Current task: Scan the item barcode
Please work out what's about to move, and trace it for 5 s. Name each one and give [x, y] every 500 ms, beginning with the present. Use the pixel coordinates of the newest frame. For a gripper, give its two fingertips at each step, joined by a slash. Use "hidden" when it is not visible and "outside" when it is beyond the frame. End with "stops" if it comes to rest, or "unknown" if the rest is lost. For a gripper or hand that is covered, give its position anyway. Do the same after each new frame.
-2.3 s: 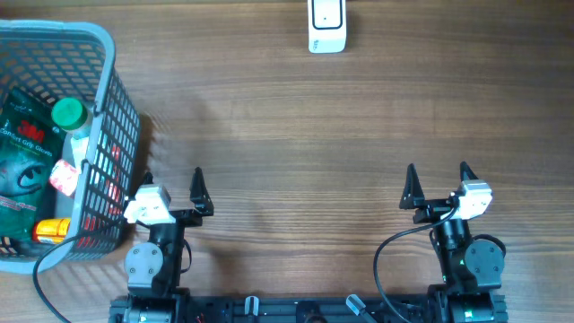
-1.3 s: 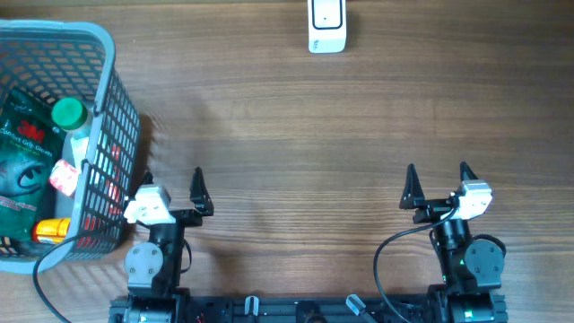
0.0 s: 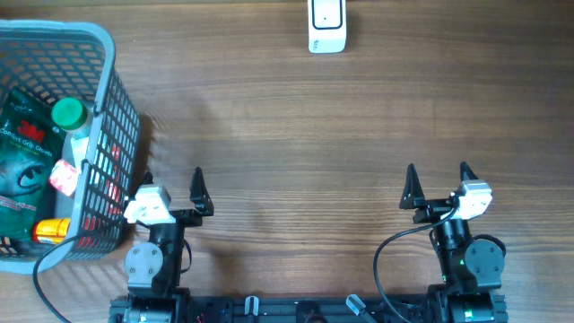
red sauce bottle with yellow label: [61, 231] [61, 231] hidden hidden hidden [61, 231] [61, 231] [61, 231] hidden [72, 224] [40, 176]
green 3M gloves packet: [22, 163] [22, 163] [22, 163] [22, 163] [22, 163] [22, 163] [22, 163] [22, 163] [22, 163] [22, 163] [17, 132]
robot's left gripper: [151, 173]/[197, 169] [156, 171]/[202, 170] [144, 151]/[199, 163] [146, 101]/[202, 105] [58, 79]/[102, 43] [23, 200]/[27, 144] [62, 237]/[68, 190] [72, 251]/[79, 207] [80, 252]/[86, 209] [88, 245]/[91, 222] [56, 199]/[57, 172]

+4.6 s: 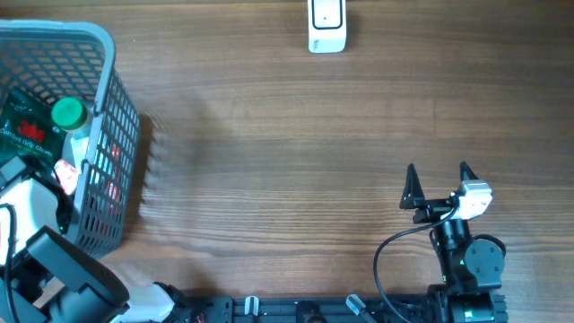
red sauce bottle with yellow label: [72, 224] [32, 164] [22, 134] [122, 94] [233, 91] [295, 133] [308, 151] stops
green 3M gloves packet: [22, 163] [16, 124] [13, 103] [35, 114] [49, 121] stops
robot's left gripper: [90, 247]/[94, 224] [51, 181]/[51, 153] [52, 143]/[46, 115] [81, 95]/[83, 73] [244, 117]/[270, 110] [285, 159]/[308, 161] [301, 165]/[323, 168] [288, 169]/[328, 179] [277, 112]/[326, 119] [62, 70]/[116, 29] outside

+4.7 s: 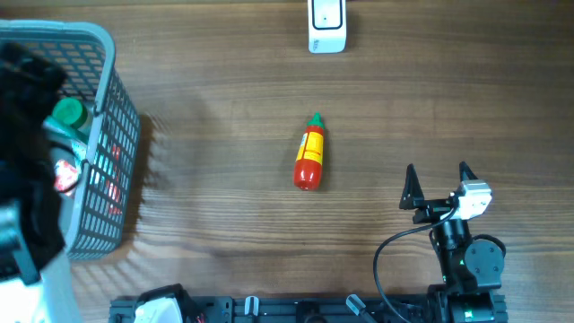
green 3M gloves packet: [50, 122] [50, 122] [50, 122] [44, 120] [30, 107] [39, 78] [143, 69] [252, 91] [305, 117] [340, 144] [367, 157]
robot's left gripper: outside/[14, 46] outside/[1, 75] [31, 130]/[37, 84] [61, 124]/[61, 124] [22, 101]/[22, 101] outside [154, 50]/[155, 50] [256, 83]/[257, 83] [319, 125]/[320, 125] [339, 148]/[339, 148] [352, 165]/[352, 165]

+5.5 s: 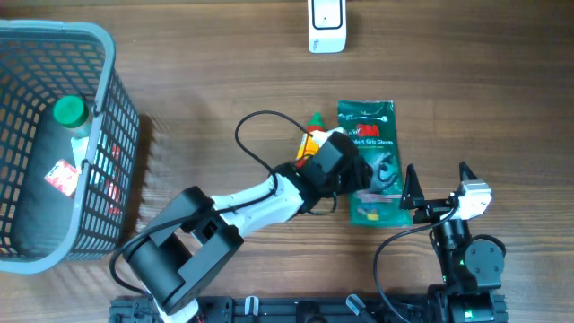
pale teal wipes packet: [90, 156] [90, 156] [90, 156] [90, 156] [90, 156] [90, 156] [90, 156] [79, 147] [64, 134] [57, 127] [88, 142]
small red and white pack: [63, 178] [63, 178] [63, 178] [63, 178] [63, 178] hidden hidden hidden hidden [62, 182] [56, 191]
robot's left gripper: [351, 176]/[373, 171] [334, 174]/[373, 176] [296, 149]/[342, 157] [88, 98]/[134, 62] [3, 162]/[12, 110] [88, 191]/[82, 147] [84, 202]/[81, 158] [91, 196]/[91, 154] [97, 170]/[97, 160] [29, 129]/[30, 117] [47, 142]/[59, 105]

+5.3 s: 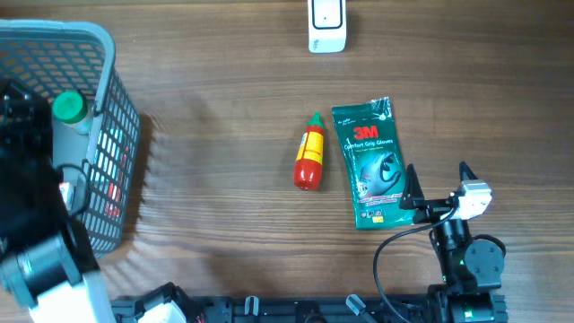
pale teal wipes packet: [106, 151] [106, 151] [106, 151] [104, 151] [75, 149] [38, 138] [63, 123] [143, 127] [232, 143] [260, 150] [273, 155]
robot's left gripper: [11, 132]/[9, 81] [73, 180]/[71, 133] [93, 196]/[97, 153] [104, 175]/[106, 162] [86, 172]/[86, 172] [26, 153]/[26, 153] [40, 134]/[40, 134] [151, 132]/[151, 132] [223, 144]/[223, 144] [269, 155]/[269, 155] [271, 177]/[290, 143]

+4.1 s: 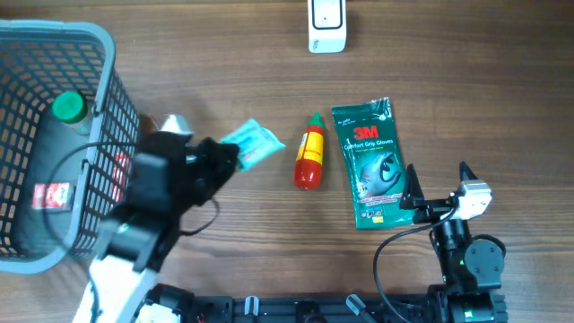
pale teal wipes packet: [250, 146] [263, 151] [275, 156] [283, 159] stops
robot's left gripper: [236, 147]/[236, 147] [271, 163]/[271, 162] [269, 170]/[290, 135] [183, 94]/[223, 70] [21, 138]/[53, 86] [30, 185]/[25, 135] [37, 218]/[32, 171] [49, 216]/[53, 172] [60, 218]/[68, 176] [62, 207]/[66, 189] [31, 187]/[34, 167]

